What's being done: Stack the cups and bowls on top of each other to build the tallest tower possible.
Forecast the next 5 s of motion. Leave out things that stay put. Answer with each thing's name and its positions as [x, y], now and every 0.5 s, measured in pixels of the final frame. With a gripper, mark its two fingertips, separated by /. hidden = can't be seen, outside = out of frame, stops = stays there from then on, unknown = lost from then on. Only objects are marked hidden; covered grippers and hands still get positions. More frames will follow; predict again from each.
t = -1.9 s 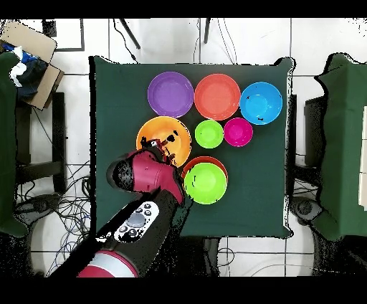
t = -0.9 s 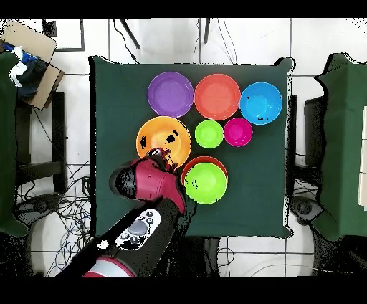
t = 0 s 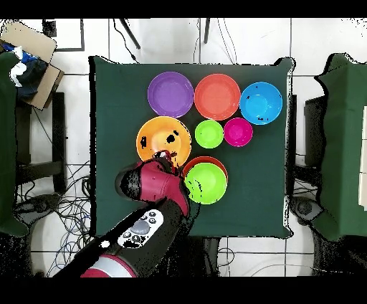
gripper: [179, 154]/[184, 164] [183, 154]/[188, 164] [182, 154]/[187, 163] [181, 154]/[187, 163] [186, 152]/[191, 161] [183, 152]/[189, 161] [182, 151]/[188, 160] [181, 151]/[187, 160] [180, 149]/[186, 158] stops

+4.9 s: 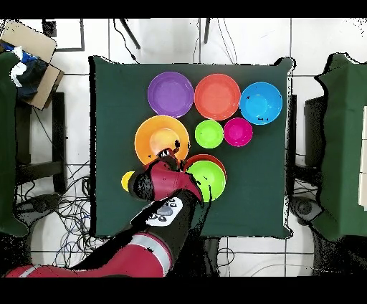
large orange bowl: [162, 142] [161, 142] [161, 142] [161, 141] [159, 138] [157, 136] [156, 135] [152, 142] [150, 146] [150, 146] [155, 143]
gripper: [179, 149]/[186, 157] [179, 149]/[185, 157] [179, 149]/[185, 157] [178, 149]/[184, 157] [179, 152]/[179, 153] [177, 151]/[177, 152] [174, 153]/[175, 153] [168, 157]/[168, 157] [167, 161]/[167, 161] [167, 163]/[167, 163] [172, 163]/[172, 163]

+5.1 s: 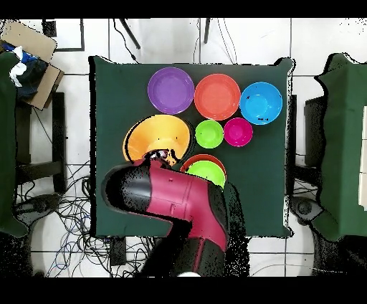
large orange bowl: [157, 142] [176, 152] [183, 167] [188, 175] [191, 178] [187, 177] [184, 175] [186, 171] [188, 170] [197, 168] [199, 165]
gripper: [176, 163]/[176, 163] [198, 168]/[198, 168] [204, 187]/[204, 187] [207, 196]/[207, 196] [212, 198]/[212, 198] [208, 195]/[208, 195] [206, 192]/[206, 192] [208, 187]/[208, 187] [211, 186]/[211, 186] [220, 186]/[220, 186] [223, 182]/[223, 182]

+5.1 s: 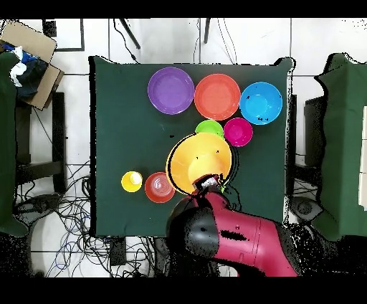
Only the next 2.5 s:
large orange bowl: [199, 165] [201, 161] [205, 159] [207, 158] [214, 160] [224, 165]
gripper: [223, 182]/[223, 182] [224, 179]/[224, 179] [229, 178]/[229, 178] [231, 174]/[231, 174] [236, 176]/[236, 176] [250, 188]/[250, 188]

